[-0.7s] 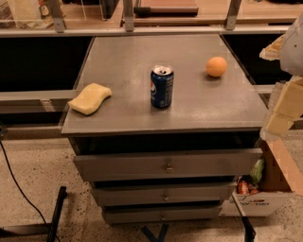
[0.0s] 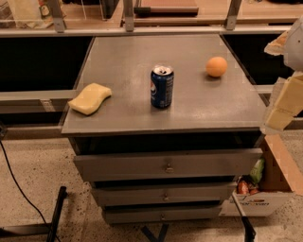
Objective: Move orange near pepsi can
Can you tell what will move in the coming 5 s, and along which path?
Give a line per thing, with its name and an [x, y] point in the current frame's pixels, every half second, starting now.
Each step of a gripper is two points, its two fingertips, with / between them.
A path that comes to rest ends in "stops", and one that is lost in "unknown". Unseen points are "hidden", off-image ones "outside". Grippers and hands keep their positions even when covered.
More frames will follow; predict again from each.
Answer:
robot gripper: [267, 131]/[266, 50] [263, 108]/[271, 34] [259, 85]/[276, 17] [247, 76]/[265, 18] [236, 72]/[255, 24] [227, 75]/[248, 33] [219, 78]/[242, 40] [214, 80]/[238, 46] [212, 77]/[229, 53] [210, 74]/[218, 58] [208, 73]/[216, 58]

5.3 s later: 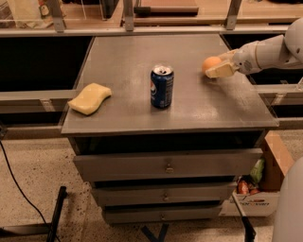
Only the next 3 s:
orange: [213, 67] [209, 69] [203, 78] [194, 89] [186, 94] [183, 96] [182, 96]
robot gripper: [207, 74]/[215, 59] [205, 77]/[212, 61] [201, 87]/[205, 68] [194, 99]/[193, 78] [187, 104]/[185, 82] [185, 105]/[182, 83] [183, 105]/[180, 83]

